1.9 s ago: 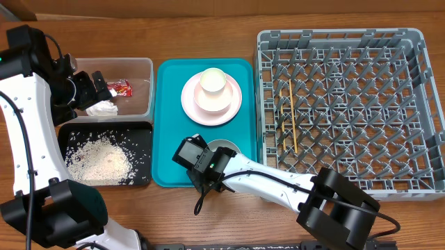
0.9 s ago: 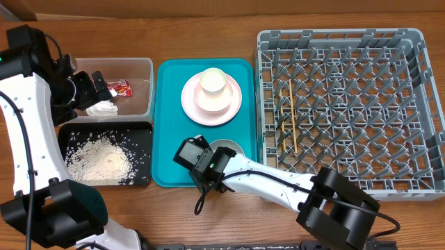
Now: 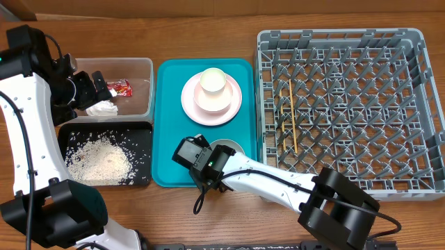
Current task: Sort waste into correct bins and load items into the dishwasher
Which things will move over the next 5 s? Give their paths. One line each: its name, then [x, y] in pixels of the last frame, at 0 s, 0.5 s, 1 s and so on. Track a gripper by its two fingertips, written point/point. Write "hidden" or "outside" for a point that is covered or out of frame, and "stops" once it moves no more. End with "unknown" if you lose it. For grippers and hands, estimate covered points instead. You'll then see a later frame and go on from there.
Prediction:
grey bowl: [225, 159] [225, 159] hidden [243, 113] [267, 112] [287, 122] [280, 142] [280, 141] [280, 145] stops
robot's right gripper: [209, 174]/[212, 171] [208, 173]/[209, 172] [199, 162]/[199, 162] [234, 111]/[234, 111] [293, 98]/[293, 98] [296, 116]/[296, 116] [287, 140]/[287, 140] [287, 140]/[287, 140] stops

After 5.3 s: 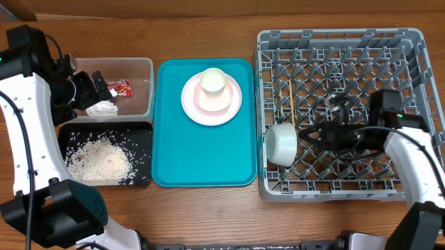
robot's right gripper: [300, 132]/[303, 131] [313, 121]/[316, 123] [265, 144]/[268, 143] [292, 151]/[296, 151] [300, 143]/[305, 144] [258, 133]/[267, 133] [257, 133]/[267, 134] [254, 136]/[270, 135] [235, 103]/[241, 101] [198, 124]/[198, 124] [202, 120]/[202, 120]

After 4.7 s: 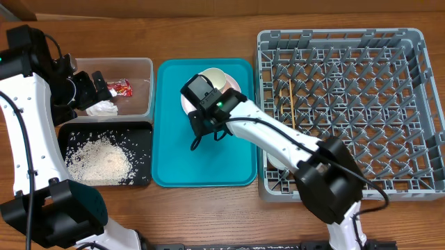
white cup: [213, 83] [213, 83] [213, 83] [213, 83] [213, 84] [212, 90] [212, 98] [211, 101] hidden hidden hidden
pink bowl: [213, 95] [213, 95] [213, 95] [213, 95] [213, 96] [212, 102] [212, 109] [211, 113] stops
pale pink plate: [211, 98] [211, 98] [211, 98] [211, 98] [211, 99] [211, 105] [210, 113] [209, 117] stops
robot's right gripper: [202, 122]/[202, 122] [202, 119]/[202, 119] [205, 123]/[205, 123] [203, 121]/[203, 121] [205, 122]/[205, 122] [207, 131]/[207, 131] [205, 143]/[205, 143] [187, 128]/[201, 120] [182, 105]/[196, 97] [187, 110]/[199, 101] [197, 112]/[204, 107]

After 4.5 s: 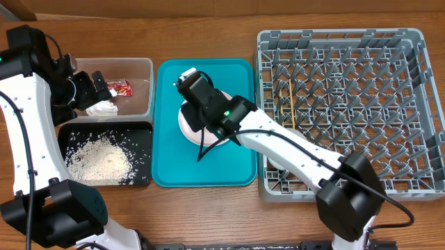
white cup: hidden hidden hidden [239, 79] [277, 78] [275, 91] [273, 90] [272, 76] [270, 62] [274, 56] [283, 60]
robot's right gripper: [187, 110]/[199, 101] [197, 112]/[204, 107] [203, 110]/[203, 110] [240, 75]/[240, 75] [292, 64]/[292, 64] [282, 82]/[282, 82] [283, 83]/[283, 83] [285, 51]/[285, 51] [280, 44]/[280, 44] [278, 54]/[278, 54] [288, 63]/[289, 64]

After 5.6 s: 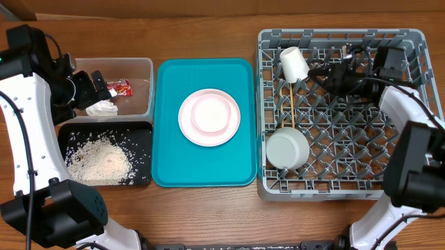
pink bowl: [211, 113] [211, 113] [211, 113] [211, 113] [211, 113] [211, 113] [211, 113] [210, 114] [209, 115] [212, 108] [231, 96]
robot's right gripper: [306, 67]/[307, 69] [311, 67]/[317, 69] [205, 128]/[218, 118] [194, 131]/[209, 121] [192, 127]/[209, 116] [190, 128]/[207, 117] [186, 129]/[202, 118] [191, 132]/[201, 124] [198, 129]/[198, 129] [196, 120]/[196, 119] [224, 90]/[224, 90]

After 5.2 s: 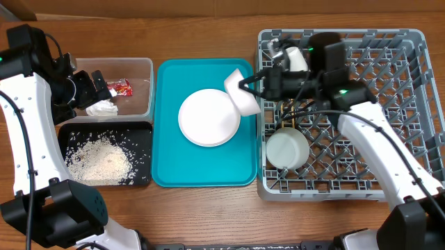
pink bowl: [242, 92] [274, 85] [287, 85] [291, 91] [297, 101] [305, 107] [309, 108] stops
robot's right gripper: [239, 84]/[239, 84] [279, 67]/[279, 67] [290, 70]/[290, 70] [286, 73]/[286, 73] [307, 80]/[307, 82] [331, 77]/[332, 90] [316, 76]/[326, 83] [214, 126]/[228, 121] [208, 140]/[218, 137] [208, 142]/[217, 138] [212, 140]/[212, 140]

